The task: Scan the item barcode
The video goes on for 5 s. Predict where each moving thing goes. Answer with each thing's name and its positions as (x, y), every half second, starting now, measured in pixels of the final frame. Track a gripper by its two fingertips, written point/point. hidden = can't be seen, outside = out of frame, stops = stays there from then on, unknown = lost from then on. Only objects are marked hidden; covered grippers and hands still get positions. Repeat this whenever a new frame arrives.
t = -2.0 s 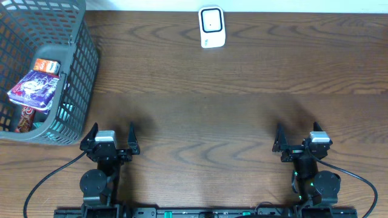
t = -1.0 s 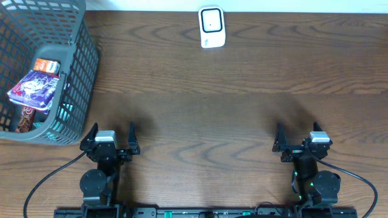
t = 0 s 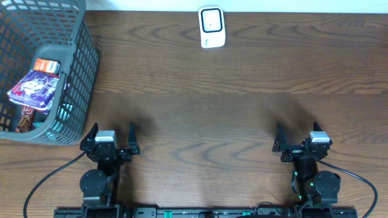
robot's left gripper: (98, 124)/(131, 124) (98, 124)/(131, 124) (98, 124)/(131, 124) (98, 124)/(131, 124) (98, 124)/(131, 124) (98, 124)/(131, 124) (98, 124)/(131, 124) (142, 126)/(159, 134) (139, 126)/(156, 158) (101, 69)/(138, 97) outside/(24, 9)

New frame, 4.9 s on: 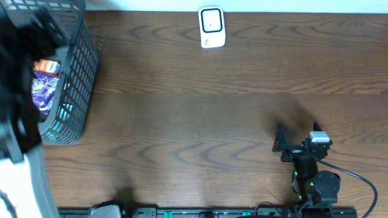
purple packet: (34, 90) (34, 90) (34, 90) (35, 90) (36, 91) (38, 93) (40, 95) (21, 68) (4, 35) (102, 30) (185, 48)
robot's left gripper: outside/(43, 7) outside outside outside/(18, 77) (13, 106)/(34, 84) (24, 107)/(42, 87) (37, 101)/(38, 100) (14, 80)/(15, 79) outside (96, 18)/(97, 17) (177, 47)/(178, 47)

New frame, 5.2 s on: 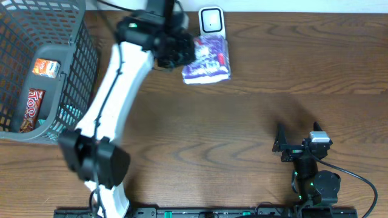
purple packet: (206, 59) (226, 63) (220, 78) stops
robot's left gripper: (194, 57)/(195, 57) (212, 61)/(218, 60) (206, 63)/(220, 59) (160, 16)/(176, 10) (28, 39)/(44, 24) outside (22, 98)/(31, 85) (46, 113)/(55, 99) (54, 124)/(61, 111) (61, 122)/(61, 120) (54, 94)/(54, 92)

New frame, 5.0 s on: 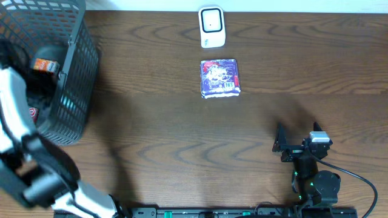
teal wrapped snack: hidden (27, 63) (53, 42) (116, 42) (162, 60) (176, 76) (186, 78) stops
robot's left gripper: (54, 94)/(54, 92) (14, 58)/(15, 55) (55, 38)/(57, 36) (124, 34)/(127, 34) (167, 57)/(169, 57) (175, 78)/(178, 78) (179, 75)/(194, 73) (166, 55)/(182, 52) (91, 25)/(109, 16) (36, 35)/(52, 21) (2, 53)/(18, 37)

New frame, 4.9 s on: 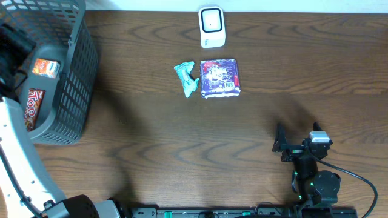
red candy bar: (32, 110) (32, 110) (32, 110) (32, 110) (32, 110) (32, 110) (35, 111) (30, 71) (36, 42) (88, 59) (140, 76)
robot's left gripper: (6, 50)/(22, 34) outside/(5, 48) outside/(17, 76) (13, 104)/(34, 98) (23, 109)/(42, 104) (24, 114)/(42, 109) (37, 115)/(40, 114) (43, 103)/(43, 102) (31, 33)/(32, 32) (113, 19)/(114, 19) (154, 44)/(155, 43)

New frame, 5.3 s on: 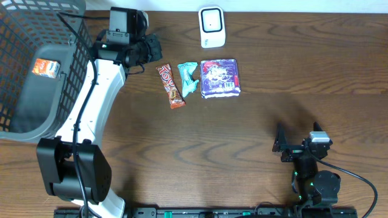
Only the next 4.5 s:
small orange pack: (46, 68) hidden (46, 68) (46, 68) (46, 68) hidden hidden hidden hidden (103, 8)
robot's left gripper: (155, 47)/(158, 47) (104, 28)/(125, 25) (10, 49)/(33, 38) (9, 64)/(32, 57) (19, 61)/(41, 54) (40, 66)/(57, 56) (39, 71)/(54, 61) (43, 76)/(44, 75) (39, 63)/(40, 62) (40, 5)/(42, 4)

